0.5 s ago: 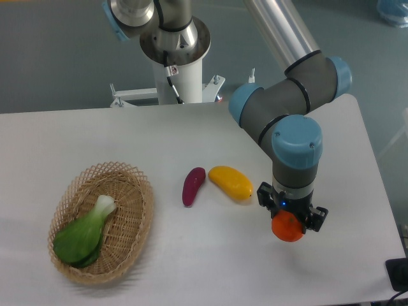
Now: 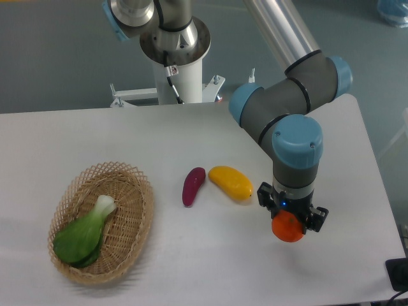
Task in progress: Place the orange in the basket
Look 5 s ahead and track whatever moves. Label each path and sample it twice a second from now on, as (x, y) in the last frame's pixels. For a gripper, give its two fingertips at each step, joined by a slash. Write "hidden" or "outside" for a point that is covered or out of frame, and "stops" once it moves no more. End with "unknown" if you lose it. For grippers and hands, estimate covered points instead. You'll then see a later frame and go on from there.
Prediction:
orange: (288, 226) (253, 231) (218, 235) (158, 240) (116, 243) (94, 242) (108, 256) stops
gripper: (300, 228)/(278, 218) (293, 228)/(271, 217) (240, 237)/(220, 225) (162, 243)/(144, 229) (123, 245)/(107, 229) (104, 249)/(85, 228) (88, 251)/(65, 224) (117, 253)/(88, 229) (217, 253)/(180, 235) (291, 236)/(253, 219) (327, 222)/(289, 205)

